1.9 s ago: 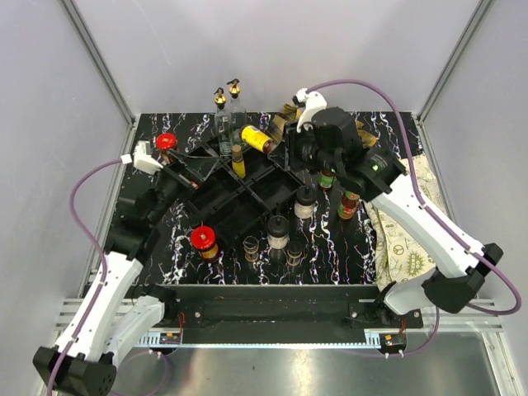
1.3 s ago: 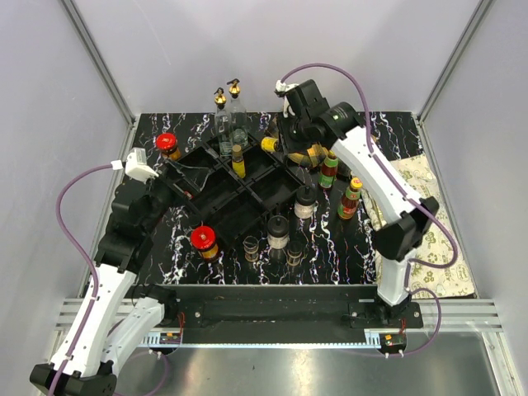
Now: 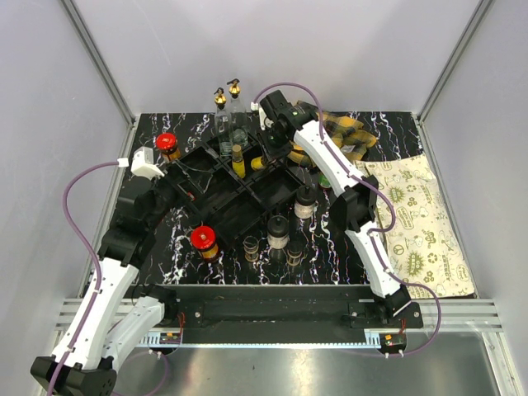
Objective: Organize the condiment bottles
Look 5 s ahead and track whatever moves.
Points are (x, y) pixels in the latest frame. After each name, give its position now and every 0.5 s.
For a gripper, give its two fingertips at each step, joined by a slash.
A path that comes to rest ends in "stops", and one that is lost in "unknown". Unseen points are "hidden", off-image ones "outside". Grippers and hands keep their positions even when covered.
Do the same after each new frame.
small yellow-label brown bottle: (262, 161) (260, 159) (257, 156) (253, 153) (252, 150) (251, 148) (250, 145) (256, 147) (272, 160) (280, 179) (283, 201)
small yellow bottle: (238, 162) (238, 162) (237, 160) (234, 157) (232, 154) stops
glass bottle with gold spout: (223, 129) (223, 129) (221, 128) (216, 126) (213, 124) stops
glass bottle with gold spout: (238, 120) (238, 120) (235, 118) (229, 115) (224, 113) stops
left gripper: (214, 172)/(196, 200) (214, 172)/(196, 200) (213, 172)/(196, 201) (212, 174)/(196, 201) (212, 176)/(196, 202) (212, 177)/(196, 202) (218, 179)/(203, 204) (229, 184)/(216, 206) (245, 187)/(232, 207) (252, 190)/(240, 209) (255, 191)/(243, 210)
right gripper: (268, 153)/(272, 160) (267, 151)/(271, 158) (264, 149)/(268, 157) (260, 147)/(263, 154) (258, 145)/(261, 152) (258, 143)/(260, 151) (259, 142)/(260, 149) (264, 144)/(265, 152) (278, 155)/(282, 161) (282, 171)/(289, 176) (283, 191)/(291, 194)

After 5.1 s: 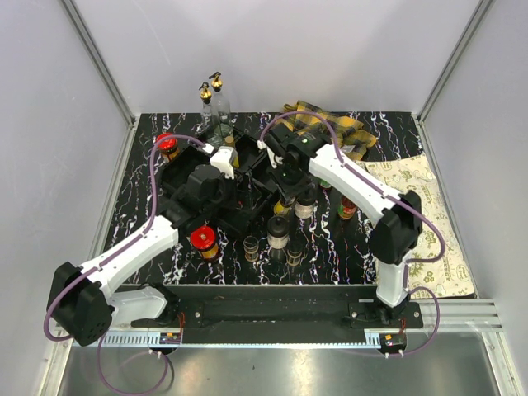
small yellow-label brown bottle: (283, 204) (279, 204) (277, 203) (277, 203) (277, 203) (277, 203) (278, 199) (279, 188) (261, 150) (246, 141) (245, 146)
left gripper: (255, 191)/(243, 210) (254, 193)/(242, 212) (253, 194)/(241, 213) (254, 196)/(243, 215) (267, 192)/(257, 209) (284, 186)/(272, 200) (283, 183)/(273, 191) (284, 173)/(274, 179) (266, 137)/(256, 141) (251, 129)/(241, 133) (250, 132)/(240, 135)
right gripper: (283, 193)/(291, 196) (277, 193)/(286, 196) (270, 192)/(282, 192) (274, 184)/(294, 180) (304, 163)/(320, 160) (323, 171)/(339, 171) (323, 173)/(339, 173) stops

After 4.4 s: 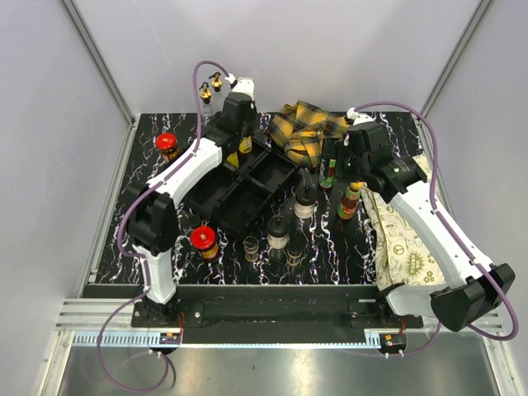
yellow-capped red sauce bottle: (328, 169) (328, 169) (328, 169) (328, 169) (328, 169) (328, 169) (328, 169) (328, 169) (328, 169) (327, 168) (319, 164)
left gripper: (251, 129)/(241, 132) (249, 132)/(239, 135) (253, 134)/(243, 136) (259, 134)/(240, 139) (257, 133)/(236, 137) (241, 141)/(223, 150) (224, 172)/(207, 188) (220, 179)/(204, 196) (225, 183)/(210, 201) stops
right gripper: (324, 176)/(342, 177) (322, 176)/(339, 177) (322, 176)/(339, 177) (322, 176)/(339, 177) (322, 176)/(339, 177) (322, 174)/(340, 175) (318, 162)/(338, 163) (321, 156)/(341, 158) (324, 153)/(339, 154) (326, 152)/(336, 153) (317, 147)/(327, 148)

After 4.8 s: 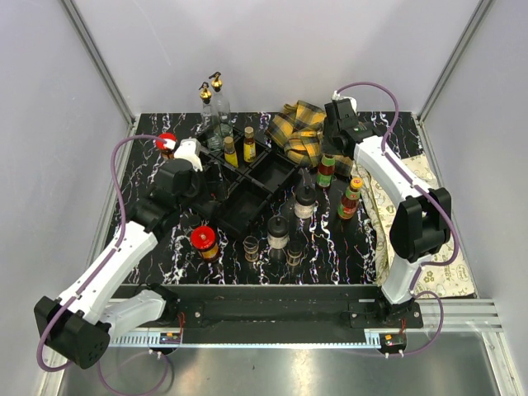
yellow-capped red sauce bottle: (326, 167) (307, 157) (287, 147) (277, 157) (272, 168) (269, 171) stops
right gripper: (323, 151)/(334, 153) (305, 139)/(316, 141) (286, 127)/(297, 129) (274, 138)/(285, 139) (267, 153)/(278, 153) (263, 157)/(275, 157) (260, 156)/(277, 155) (288, 164)/(309, 163) (328, 180)/(349, 180) (340, 185)/(362, 188) (345, 184)/(360, 187)

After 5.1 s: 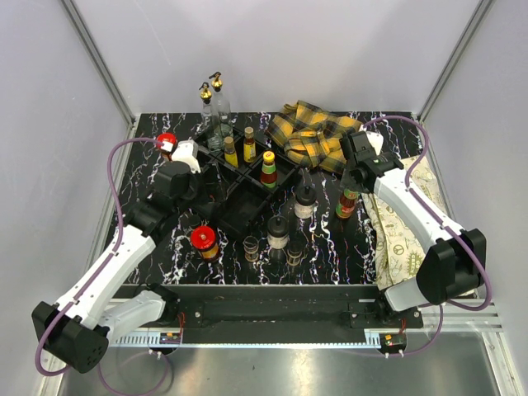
yellow-capped red sauce bottle: (348, 199) (348, 200) (341, 168) (308, 148) (288, 155) (282, 161) stops
left gripper: (224, 186)/(209, 203) (224, 186)/(209, 203) (224, 186)/(209, 203) (224, 186)/(209, 203) (224, 186)/(209, 203) (224, 186)/(209, 203) (224, 186)/(209, 203) (224, 185)/(209, 203) (224, 184)/(209, 201) (210, 159)/(192, 176) (184, 134)/(165, 148)
right gripper: (347, 184)/(359, 186) (347, 184)/(359, 186) (344, 152)/(354, 156) (309, 131)/(320, 136) (284, 139)/(295, 141) (277, 147)/(289, 148) (275, 150)/(287, 150) (271, 150)/(292, 148) (270, 143)/(291, 142) (289, 161)/(309, 161) (302, 187)/(319, 186)

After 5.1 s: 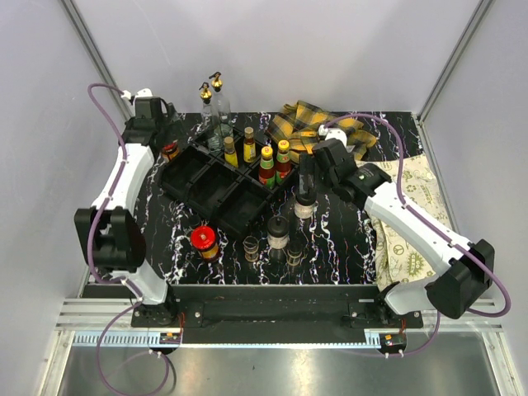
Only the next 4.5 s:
red-lidded jar: (168, 147) (168, 147) (168, 147) (168, 147) (163, 146) (173, 150) (184, 155) (191, 158) stops
left gripper: (182, 132)/(163, 145) (179, 136)/(160, 146) (177, 139)/(159, 146) (177, 139)/(159, 145) (171, 137)/(152, 143) (182, 141)/(163, 148) (193, 146)/(174, 153) (200, 150)/(181, 156) (203, 151)/(184, 158) (202, 144)/(181, 152)
right gripper: (302, 189)/(319, 188) (299, 194)/(317, 194) (298, 197)/(315, 198) stops

